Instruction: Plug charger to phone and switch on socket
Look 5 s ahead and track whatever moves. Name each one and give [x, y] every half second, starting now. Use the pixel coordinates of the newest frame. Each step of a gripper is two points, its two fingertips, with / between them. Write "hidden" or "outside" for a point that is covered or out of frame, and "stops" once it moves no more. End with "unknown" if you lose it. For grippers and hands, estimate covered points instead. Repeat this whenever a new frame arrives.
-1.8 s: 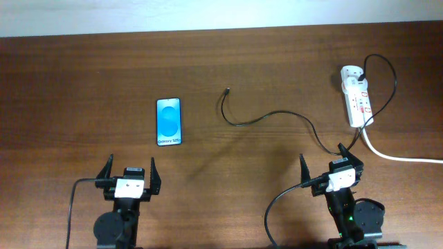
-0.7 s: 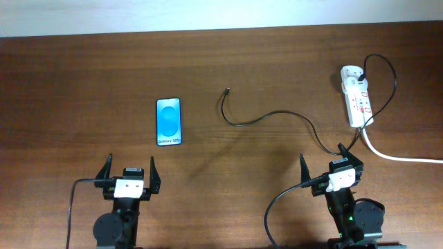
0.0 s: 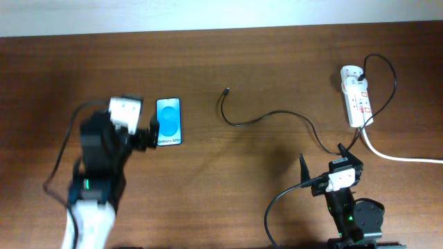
blue-screen smartphone: [169, 122] [169, 122] [169, 122] [169, 122] [169, 122] [169, 122] [169, 122] [169, 121] [172, 114] [185, 111] [202, 101]
robot's left gripper: [114, 111]/[152, 118] [145, 72]/[177, 79] [144, 107]/[175, 98] [143, 115]/[174, 106] [144, 109]/[174, 100] [152, 120]/[182, 115] [156, 124]/[184, 121] [159, 121]/[182, 121] [160, 110]/[183, 108] [175, 111]/[195, 102] [205, 116]/[215, 92]

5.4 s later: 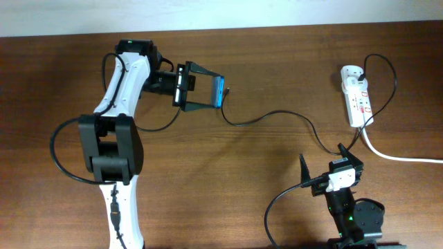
blue-screen smartphone: [217, 92] [217, 98] [202, 107] [201, 116] [217, 121] [227, 125] [235, 124] [243, 124] [265, 108] [277, 72] [254, 53]
robot's left gripper: [215, 104]/[219, 76] [213, 109]/[219, 81] [193, 122]/[207, 101] [189, 126]/[203, 107] [219, 134]/[235, 115] [221, 135]/[237, 116] [225, 133]/[240, 113] [232, 129]/[247, 108] [246, 83]/[254, 60] [198, 70]/[209, 59] [211, 60]/[220, 45]
robot's right gripper: [302, 154]/[338, 144] [300, 153]/[333, 143] [277, 129]/[301, 122] [257, 116]/[268, 124] [240, 121]/[251, 129] [233, 128]/[238, 131] [234, 125]/[234, 125] [243, 122]/[244, 122] [287, 96]/[287, 96] [291, 88]/[292, 88] [263, 61]/[263, 61]

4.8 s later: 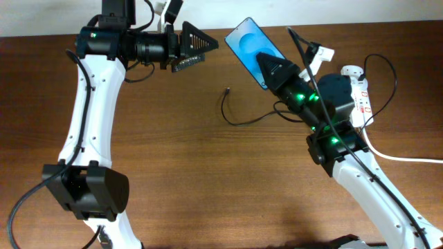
blue-screen smartphone: [255, 53] [253, 54] [250, 56] [226, 58] [197, 60] [168, 61] [159, 64] [160, 70] [167, 70] [192, 60] [212, 51]
robot's left gripper: [203, 56]/[216, 43] [246, 59]/[253, 41] [247, 51]/[251, 37] [248, 41]/[248, 40] [221, 49]/[222, 48] [164, 50]/[164, 50] [157, 53]/[157, 52] [159, 62]/[159, 61] [165, 61]/[165, 60] [209, 54]/[209, 54] [216, 37]/[216, 37]
robot's right gripper: [260, 56]/[260, 57] [260, 59]/[261, 59] [251, 61]/[251, 62] [246, 57]/[246, 58] [252, 69]/[262, 93] [241, 74]/[257, 80] [220, 97]/[228, 100] [221, 99]/[221, 100] [224, 124]/[225, 124] [245, 129]/[245, 129] [215, 115]/[215, 115]

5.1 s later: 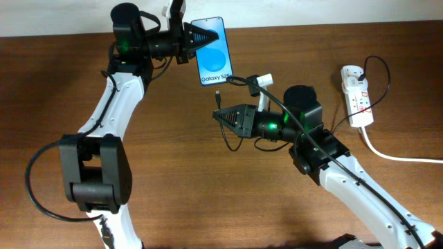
blue-screen smartphone: [212, 51] [217, 57] [221, 58] [221, 57] [222, 57] [219, 69] [211, 91] [203, 110] stops
robot's left gripper: [216, 37]/[216, 37] [221, 44]/[221, 44] [228, 45]/[228, 45] [228, 44]/[228, 44] [227, 43]/[227, 42] [230, 45]/[230, 44] [221, 61]/[221, 61] [205, 101]/[205, 101] [184, 107]/[206, 101] [146, 70]/[179, 65] [146, 71]/[179, 66]
robot's right gripper: [215, 115]/[215, 115] [215, 115]/[215, 115] [217, 113]/[217, 114] [220, 112]/[220, 112] [220, 104]/[221, 104] [222, 101]/[222, 101] [252, 98]/[267, 109] [260, 122]/[283, 130] [261, 123]/[285, 131] [261, 125]/[286, 131] [265, 125]/[291, 130]

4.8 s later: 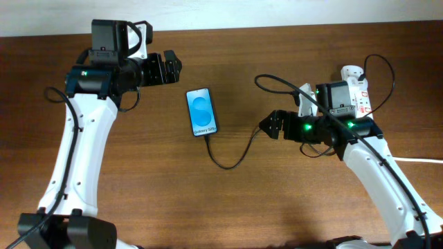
robot's right gripper: [262, 125]/[287, 129] [368, 106]/[402, 123] [430, 82]/outside [374, 90]/[396, 108] [365, 91]/[389, 108] [372, 100]/[395, 119] [411, 55]/[439, 75] [341, 89]/[376, 95] [341, 89]/[376, 95] [320, 65]/[367, 50] [302, 148]/[340, 137]

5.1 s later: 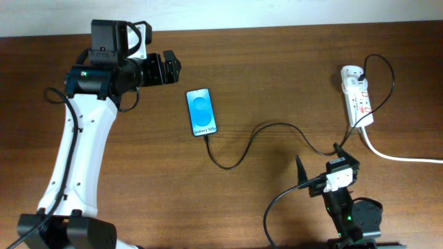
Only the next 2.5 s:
robot's left gripper: [145, 71]/[178, 66] [145, 71]/[178, 66] [127, 123]/[164, 127] [129, 157]/[164, 163] [125, 155]/[162, 161] [125, 155]/[162, 161]

